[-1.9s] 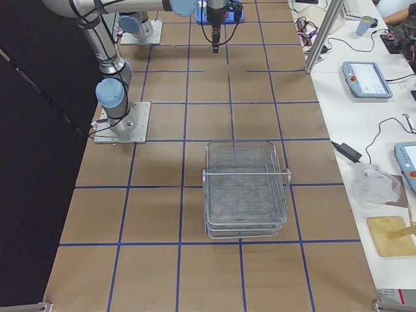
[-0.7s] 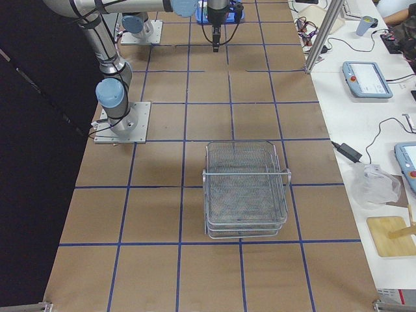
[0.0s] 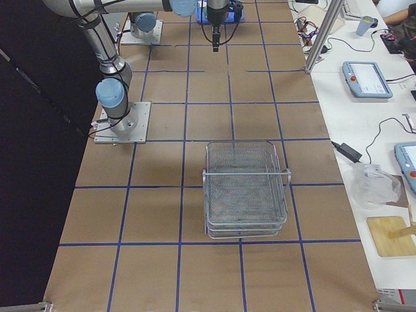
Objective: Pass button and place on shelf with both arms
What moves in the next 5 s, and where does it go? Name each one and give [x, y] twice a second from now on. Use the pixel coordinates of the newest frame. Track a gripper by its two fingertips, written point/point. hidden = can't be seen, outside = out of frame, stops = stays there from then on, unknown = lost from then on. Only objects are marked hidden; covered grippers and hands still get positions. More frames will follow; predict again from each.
robot's left gripper: outside/[223, 6] [226, 5]/[219, 11] [227, 10]/[219, 16] [225, 12]/[221, 15] [228, 9]/[225, 10] [234, 9]/[229, 9] [236, 18]/[231, 18] [235, 26]/[229, 26] [233, 23]/[226, 23] [228, 24]/[221, 23] [228, 23]/[221, 22]
robot's right gripper: [217, 38]/[216, 51] [217, 38]/[216, 52] [217, 38]/[216, 51] [217, 38]/[216, 52] [220, 37]/[219, 51] [222, 34]/[222, 48] [222, 27]/[226, 42] [221, 24]/[232, 38] [220, 21]/[237, 30] [217, 14]/[235, 20] [213, 14]/[231, 21]

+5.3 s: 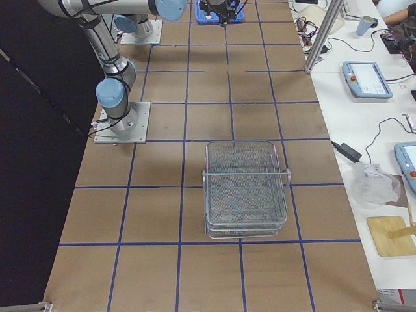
red-capped push button: [223, 21] [223, 21] [222, 20] [221, 19] [220, 18] [219, 18] [219, 18] [220, 24] [222, 40] [228, 71] [235, 108]
robot's left gripper: [228, 23]/[222, 22] [228, 23]/[222, 22] [228, 22]/[221, 21] [226, 20]/[219, 20] [223, 20]/[216, 20] [224, 20]/[217, 19] [224, 19]/[217, 18] [231, 12]/[213, 11] [230, 8]/[213, 10] outside/[219, 3] outside
robot's right gripper: [210, 16]/[229, 21] [208, 14]/[228, 18] [210, 13]/[230, 17] [213, 14]/[232, 19] [212, 13]/[231, 17] [216, 12]/[227, 15] [217, 13]/[226, 16] [217, 13]/[226, 16] [220, 34]/[228, 36] [232, 98]/[240, 102] [243, 142]/[252, 147]

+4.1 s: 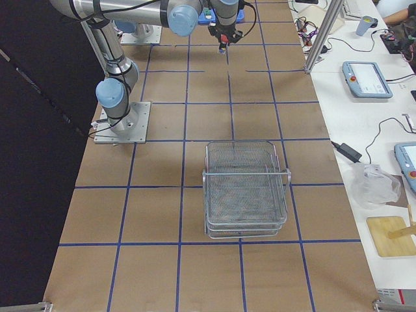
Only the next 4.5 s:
red-capped push button: [223, 44] [230, 82] [237, 119] [243, 152] [244, 157] [245, 163] stops
robot's left gripper: [229, 7]/[213, 9] outside/[220, 1] outside outside outside/[223, 0] stops
robot's right gripper: [223, 50]/[231, 53] [237, 115]/[246, 120] [243, 147]/[252, 152] [239, 147]/[248, 153] [235, 143]/[252, 153] [237, 126]/[253, 138] [240, 73]/[253, 85] [229, 33]/[231, 46] [223, 33]/[221, 45] [232, 38]/[231, 50]

